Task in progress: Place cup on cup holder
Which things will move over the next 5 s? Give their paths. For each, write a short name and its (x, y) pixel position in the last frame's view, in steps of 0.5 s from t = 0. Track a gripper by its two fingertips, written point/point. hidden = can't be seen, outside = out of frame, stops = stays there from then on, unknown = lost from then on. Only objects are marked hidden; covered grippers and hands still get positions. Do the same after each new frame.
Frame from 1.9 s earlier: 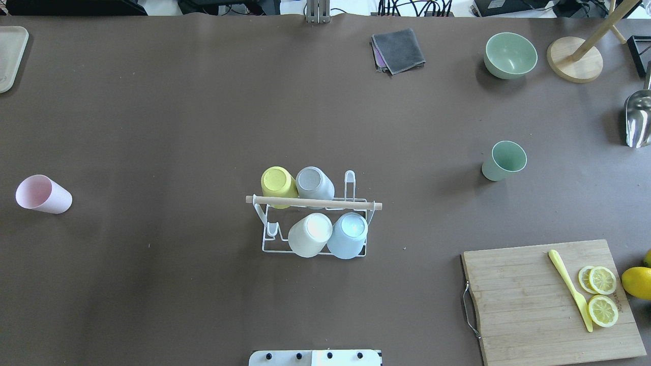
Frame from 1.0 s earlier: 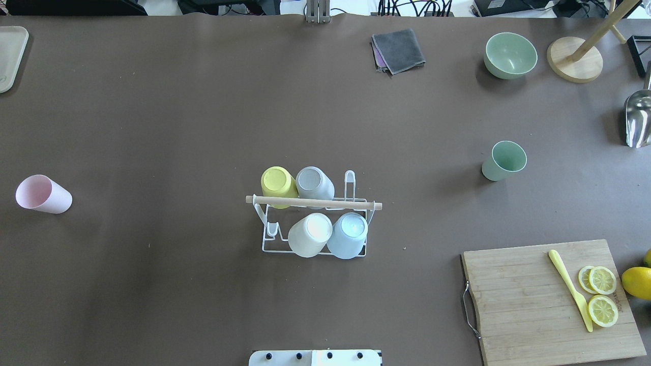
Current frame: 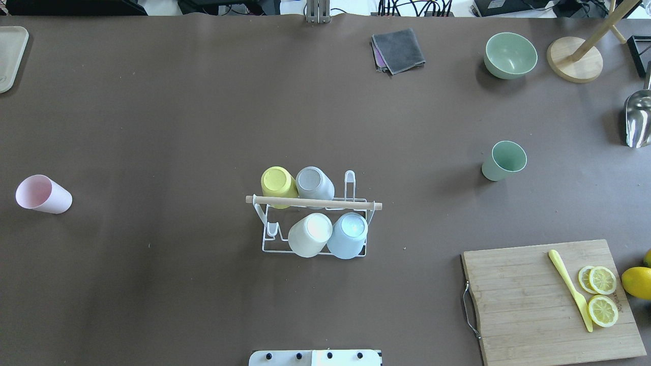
robot's left gripper: outside outside outside outside outside outside outside/(17, 121) (13, 125)/(53, 132) (13, 131)/(54, 136) (19, 138)/(58, 139) (26, 143)/(64, 143)
robot's right gripper: outside outside outside outside (616, 128)/outside (554, 122)/(591, 110) (514, 116)/(551, 102) (476, 118)/(510, 101) (463, 141)/(490, 119) (470, 158)/(489, 131) (477, 169)/(488, 139)

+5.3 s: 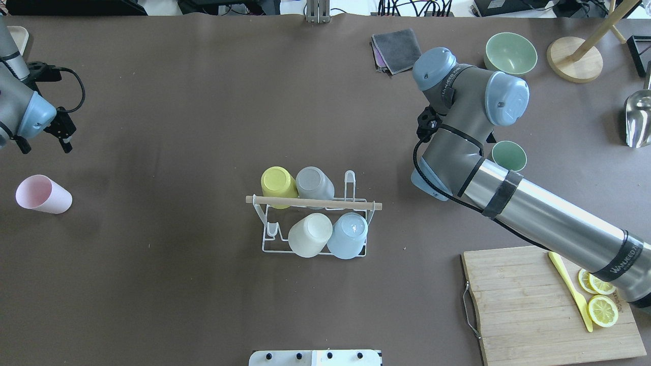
green cup: (503, 161) (505, 161) (506, 162) (512, 166) (514, 168) (518, 168) (527, 165) (540, 160) (550, 157) hidden hidden
robot's left gripper: (32, 148)/(70, 148) (43, 157)/(80, 158) (45, 166)/(80, 170) (41, 173)/(75, 179) (39, 175)/(72, 183) (42, 179)/(75, 187) (46, 185)/(78, 193) (46, 189)/(78, 198) (46, 192)/(78, 201) (43, 192)/(74, 202) (46, 196)/(69, 204)
robot's right gripper: (482, 174)/(490, 143) (486, 180)/(494, 149) (493, 185)/(500, 154) (499, 189)/(505, 158) (502, 191)/(508, 160) (506, 188)/(512, 162) (514, 182)/(520, 159) (530, 173)/(537, 149) (545, 163)/(553, 137) (545, 167)/(553, 141) (547, 168)/(553, 141)

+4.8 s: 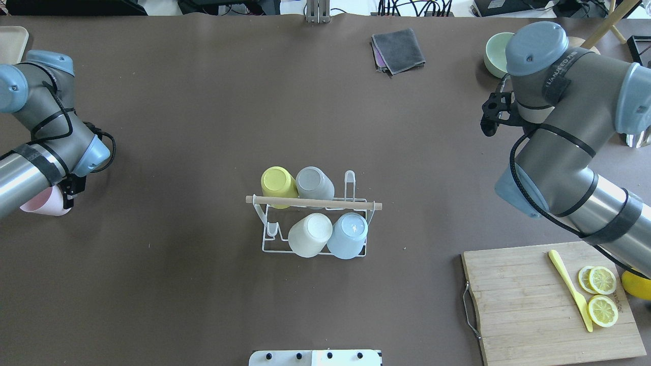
pink cup: (45, 197) (42, 199) (29, 185) (23, 157) (29, 117) (55, 89) (101, 79) (165, 87) (190, 112) (191, 109) (185, 99)
green cup: hidden hidden (550, 132) (533, 125) (500, 124) (468, 122) (446, 121) (414, 121) (372, 121) (355, 120) (340, 134)
robot's left gripper: (46, 195)/(70, 203) (44, 197)/(67, 204) (31, 183)/(54, 190) (26, 152)/(48, 160) (30, 112)/(50, 125) (59, 78)/(81, 92) (125, 64)/(147, 76) (184, 78)/(203, 89) (196, 95)/(209, 110) (199, 89)/(209, 109) (192, 79)/(203, 101)
robot's right gripper: (546, 173)/(553, 146) (554, 157)/(559, 129) (545, 145)/(549, 118) (519, 141)/(522, 113) (489, 139)/(491, 111) (450, 137)/(458, 111) (418, 131)/(431, 107) (389, 127)/(403, 105) (346, 122)/(365, 104) (330, 119)/(351, 103) (314, 137)/(335, 121)

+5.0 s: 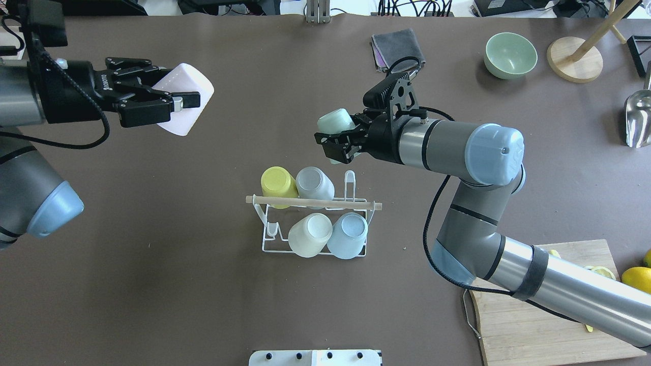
pink cup: (184, 99) (221, 144) (237, 176) (243, 193) (246, 199) (249, 206) (254, 207) (262, 202) (267, 201) stops
green cup: (339, 135) (339, 155) (343, 158) (344, 160) (343, 164) (342, 167) (341, 169) (345, 176) (351, 184) stops
robot's left gripper: (193, 81)/(205, 103) (224, 116)/(241, 139) (242, 158)/(264, 184) (255, 173)/(278, 199) (249, 171)/(274, 195) (246, 185)/(272, 209) (250, 184)/(275, 207) (260, 179)/(286, 201) (264, 178)/(289, 200) stops
robot's right gripper: (313, 140)/(335, 123) (314, 157)/(334, 139) (321, 161)/(340, 142) (319, 163)/(338, 143) (320, 167)/(339, 148) (318, 170)/(338, 151) (317, 173)/(337, 153) (319, 176)/(342, 153) (320, 179)/(346, 152) (321, 174)/(348, 148) (345, 155)/(373, 130)

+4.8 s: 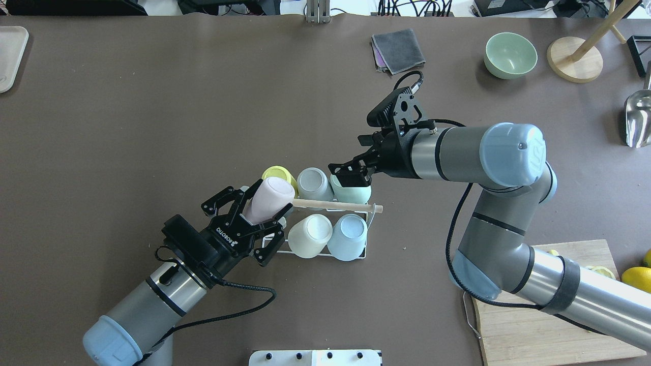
pink cup: (267, 203) (268, 204) (269, 219) (270, 235) stops
robot's left gripper: (265, 180)/(290, 202) (265, 182)/(290, 203) (265, 183)/(290, 206) (256, 179)/(291, 210) (251, 145)/(288, 177) (233, 95)/(265, 126) (172, 50)/(208, 74) (115, 61)/(155, 82) (69, 103)/(109, 122) outside/(29, 147) outside
robot's right gripper: (329, 165)/(356, 139) (380, 139)/(409, 120) (458, 100)/(494, 87) (571, 64)/(614, 61) outside outside outside outside outside stops

